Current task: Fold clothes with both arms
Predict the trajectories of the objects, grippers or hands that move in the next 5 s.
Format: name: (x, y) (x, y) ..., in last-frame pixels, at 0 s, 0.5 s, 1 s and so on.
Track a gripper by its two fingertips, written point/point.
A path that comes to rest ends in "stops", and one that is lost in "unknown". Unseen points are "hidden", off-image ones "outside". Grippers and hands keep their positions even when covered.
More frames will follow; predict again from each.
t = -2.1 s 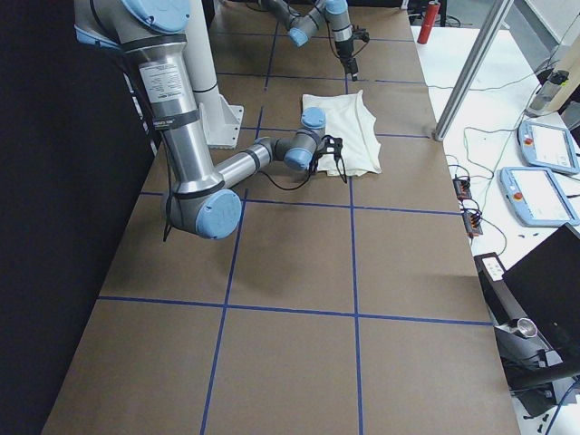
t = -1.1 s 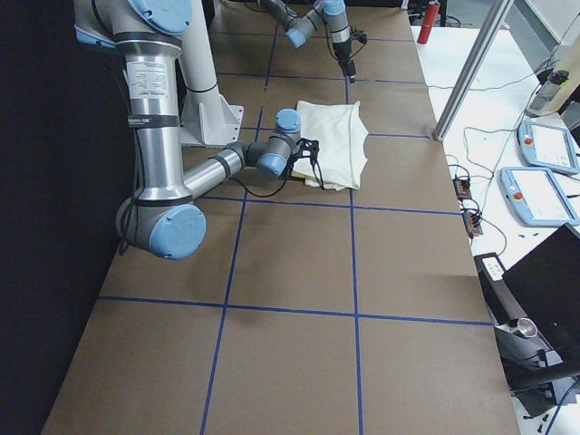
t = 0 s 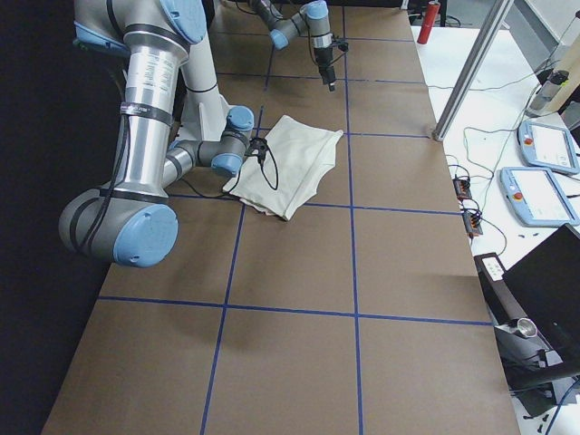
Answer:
cream cloth garment: (287, 166) (287, 166) (287, 166) (287, 166) (287, 166) (287, 166) (295, 160) (319, 142) (327, 137) (333, 135) (334, 134)
robot's left gripper: (333, 82)/(339, 88) (293, 104)/(301, 111) (285, 112)/(291, 117) (282, 114)/(288, 119) (282, 116)/(287, 120) (284, 118)/(284, 119) (298, 112)/(298, 112) (336, 104)/(336, 104) (376, 104)/(376, 104) (383, 107)/(383, 107) (382, 103)/(384, 108)
robot's right gripper: (230, 166)/(228, 176) (271, 139)/(268, 161) (286, 130)/(283, 153) (287, 132)/(284, 155) (288, 133)/(284, 156) (288, 133)/(284, 156) (289, 133)/(285, 156) (291, 134)/(287, 157) (293, 136)/(289, 159) stops

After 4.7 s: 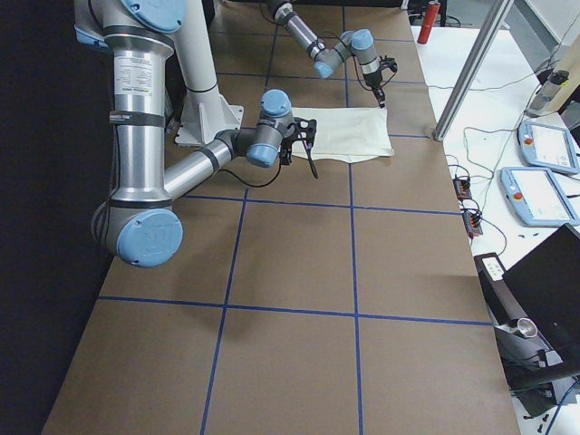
robot's left gripper: (383, 107)/(383, 107) (380, 98)/(383, 105) (368, 89)/(371, 96) (351, 83)/(352, 88) (346, 82)/(347, 88) stops
robot's right gripper: (293, 138)/(290, 161) (296, 138)/(292, 161) (298, 133)/(294, 152) (285, 128)/(282, 145) (279, 133)/(277, 148) (283, 140)/(282, 155) (283, 142)/(283, 155) (282, 145)/(282, 158) (284, 149)/(284, 161) (289, 153)/(290, 164) (297, 157)/(298, 168)

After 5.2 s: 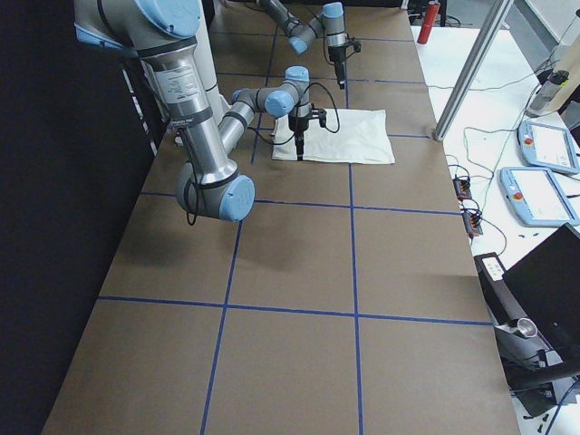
robot's left gripper: (342, 85)/(344, 89) (313, 97)/(318, 101) (283, 101)/(289, 109) (278, 104)/(284, 113) (279, 106)/(284, 113) (279, 108)/(282, 113) (280, 110)/(281, 111) (280, 109)/(280, 109) stops
robot's right gripper: (299, 151)/(300, 163) (300, 134)/(301, 148) (300, 128)/(301, 144) (301, 128)/(301, 144) (301, 129)/(302, 145) (301, 129)/(302, 145) (301, 129)/(302, 145) (300, 131)/(300, 146) (286, 129)/(281, 145) (281, 133)/(271, 147) (285, 139)/(273, 152)

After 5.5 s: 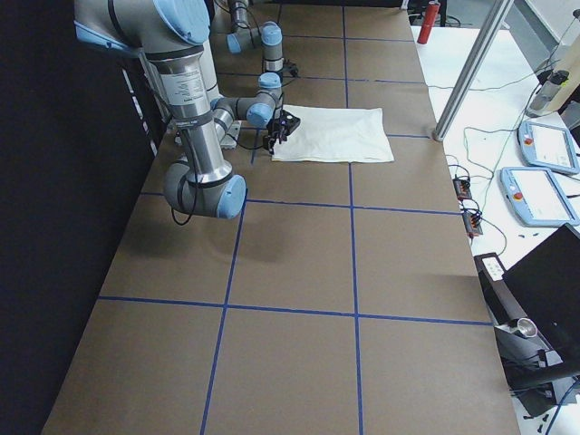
cream cloth garment: (332, 134) (331, 134) (331, 134) (331, 134) (328, 133) (314, 130) (310, 129) (315, 129) (321, 131) (329, 134) (335, 132)
robot's left gripper: (277, 108)/(277, 108) (277, 108)/(277, 108) (277, 108)/(277, 108) (275, 109)/(276, 109) (275, 108)/(275, 109) (266, 99)/(266, 99) (254, 91)/(254, 91) (264, 87)/(264, 87) (302, 86)/(302, 86) (332, 90)/(332, 90) (343, 97)/(343, 97)
robot's right gripper: (284, 141)/(272, 153) (281, 142)/(269, 154) (280, 144)/(270, 155) (279, 148)/(277, 149) (280, 142)/(280, 143) (269, 136)/(268, 137) (253, 126)/(253, 127) (274, 123)/(274, 123) (306, 125)/(306, 125) (334, 131)/(333, 132) (349, 138)/(348, 139)

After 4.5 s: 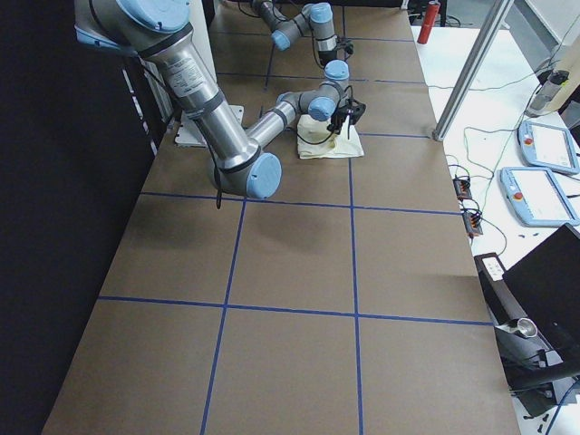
cream cloth garment: (329, 134) (335, 132) (340, 129) (343, 125) (346, 121) stops
robot's left gripper: (333, 90)/(333, 91) (344, 97)/(344, 97) (352, 97)/(352, 97) (363, 91)/(363, 92) (365, 86)/(367, 91) (361, 87)/(364, 94) (351, 96)/(354, 101) (336, 98)/(338, 103) (326, 97)/(327, 101) (318, 100)/(318, 104) (301, 97)/(300, 100)
robot's right gripper: (335, 132)/(335, 132) (349, 138)/(348, 139) (361, 133)/(357, 139) (371, 128)/(359, 143) (372, 130)/(360, 144) (371, 128)/(360, 143) (373, 127)/(362, 143) stops

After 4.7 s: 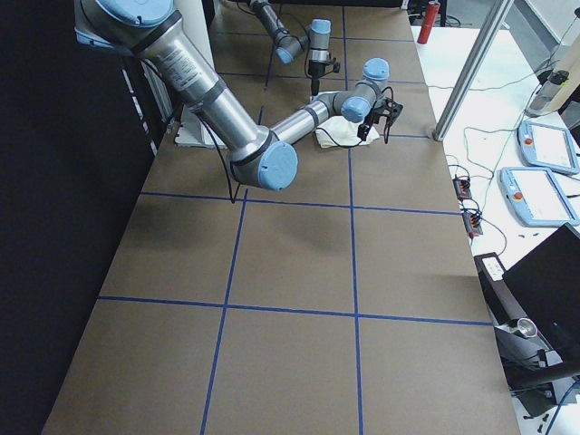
robot's left gripper: (313, 100)/(314, 104) (295, 96)/(295, 99) (305, 86)/(305, 88) (344, 45)/(342, 50) outside/(356, 10) outside outside outside stops
robot's right gripper: (376, 124)/(364, 140) (374, 125)/(363, 141) (373, 130)/(363, 147) (384, 158)/(380, 179) (380, 218)/(383, 243) (346, 275)/(351, 306) (338, 275)/(343, 307) (344, 252)/(348, 283) (333, 257)/(334, 288) (317, 268)/(315, 299) (319, 268)/(317, 299)

